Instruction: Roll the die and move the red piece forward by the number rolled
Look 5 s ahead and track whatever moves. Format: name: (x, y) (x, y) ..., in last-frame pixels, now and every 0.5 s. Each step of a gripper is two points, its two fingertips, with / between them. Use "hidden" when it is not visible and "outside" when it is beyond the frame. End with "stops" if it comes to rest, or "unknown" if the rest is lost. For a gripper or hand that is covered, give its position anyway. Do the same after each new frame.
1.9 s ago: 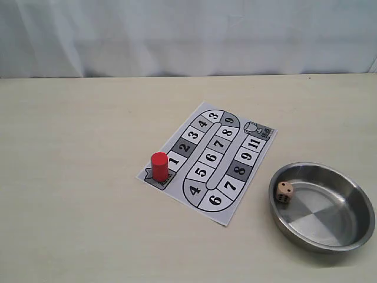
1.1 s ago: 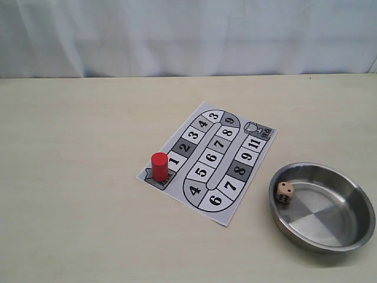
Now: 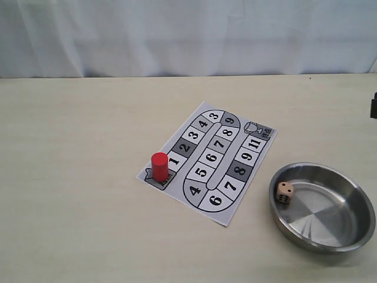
wooden die: (285, 192) (285, 192) (285, 192) (285, 192) (285, 192) (285, 192) hidden hidden hidden hidden (337, 137)
robot's right gripper: outside (346, 120)/(376, 116) (315, 152)/(339, 148) (298, 175)/(317, 166) (290, 192)/(307, 179) (285, 198)/(301, 186) (280, 204)/(300, 189) (279, 199)/(299, 184) (283, 201)/(297, 191) (301, 185)/(319, 175) (326, 140)/(349, 135)

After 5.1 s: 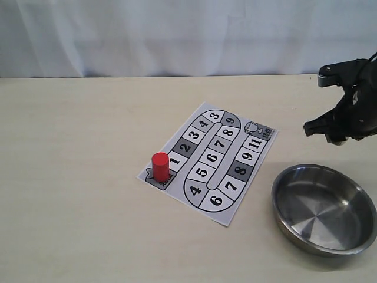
wooden die: (337, 137) (320, 132) (213, 138) (144, 142) (137, 143) stops
robot's right gripper: (330, 137)/(353, 133) (311, 132)/(332, 131) (261, 118)/(298, 122) (271, 124)/(303, 125) (274, 120)/(277, 120) (201, 98)/(202, 97) (165, 113)/(167, 112) (152, 136)/(154, 135) (152, 147)/(154, 146) stops

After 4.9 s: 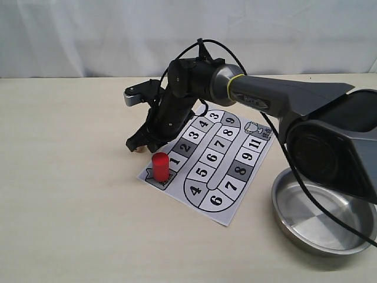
red cylindrical game piece: (160, 167) (160, 167) (160, 167) (160, 167) (161, 167) (164, 165) (178, 153) (179, 149) (182, 139) (186, 129) (189, 127)
robot's right gripper: (152, 148)/(153, 147) (156, 143)/(157, 142) (152, 140)/(173, 127) (140, 160)/(164, 142) (159, 175)/(179, 153) (154, 176)/(172, 158) (167, 166)/(179, 153) (170, 157)/(183, 147) (176, 138)/(190, 126) (177, 145)/(190, 134) (187, 120)/(202, 113)

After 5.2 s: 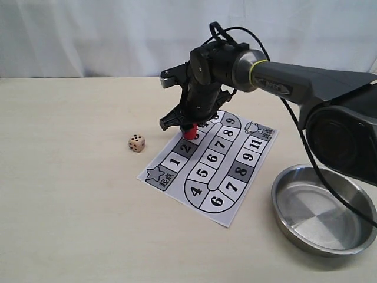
red cylindrical game piece: (190, 128) (196, 119) (203, 113) (204, 115) (210, 111) (218, 106) stops
robot's right gripper: (184, 131)/(199, 124) (189, 121)/(204, 114) (199, 107)/(214, 102) (197, 118)/(212, 113) (206, 103)/(221, 100) (213, 111)/(228, 109) (207, 108)/(222, 107) (208, 105)/(223, 105) (208, 106)/(224, 105) (202, 96)/(231, 95) (239, 94)/(241, 94)

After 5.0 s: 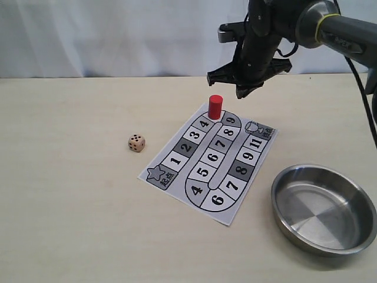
robot's right gripper: (239, 94)/(241, 94) (271, 117)/(273, 117) (301, 131)/(303, 131) (310, 128)/(312, 128) (340, 110)/(342, 110) outside outside outside outside outside outside

